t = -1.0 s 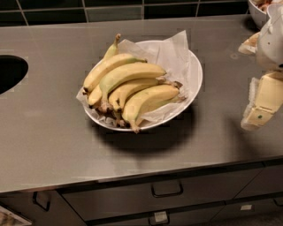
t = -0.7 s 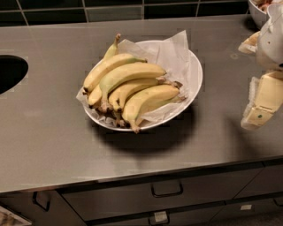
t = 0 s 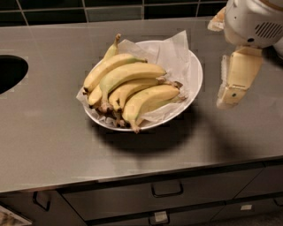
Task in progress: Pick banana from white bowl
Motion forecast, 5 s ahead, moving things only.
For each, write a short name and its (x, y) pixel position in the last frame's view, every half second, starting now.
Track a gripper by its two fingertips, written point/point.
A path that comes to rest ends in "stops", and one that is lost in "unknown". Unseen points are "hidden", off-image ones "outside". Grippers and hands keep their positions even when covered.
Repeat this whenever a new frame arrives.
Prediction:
robot gripper: (210, 28)/(222, 106) (191, 27)/(209, 100) (173, 25)/(196, 94) (159, 27)/(184, 90) (154, 36)/(176, 90) (150, 44)/(168, 90) (143, 49)/(161, 90) (139, 54)/(155, 90) (139, 60)/(151, 90) stops

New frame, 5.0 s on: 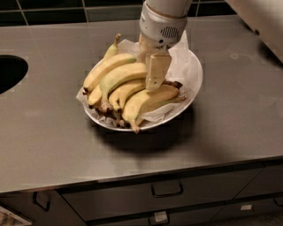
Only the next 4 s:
yellow banana with green neck: (126, 78) (126, 78) (126, 79) (126, 79) (125, 78) (126, 73) (127, 68) (128, 62) (129, 56)
small yellow banana: (131, 89) (131, 89) (131, 89) (131, 89) (131, 89) (132, 88) (134, 87) (136, 87) (138, 86)
robot gripper: (140, 61)/(151, 89) (141, 64)/(149, 86) (141, 66)/(149, 82) (141, 66)/(148, 81) (140, 64)/(147, 80) (141, 56)/(149, 72) (142, 48)/(150, 65) (142, 40)/(151, 59) (141, 33)/(151, 53)

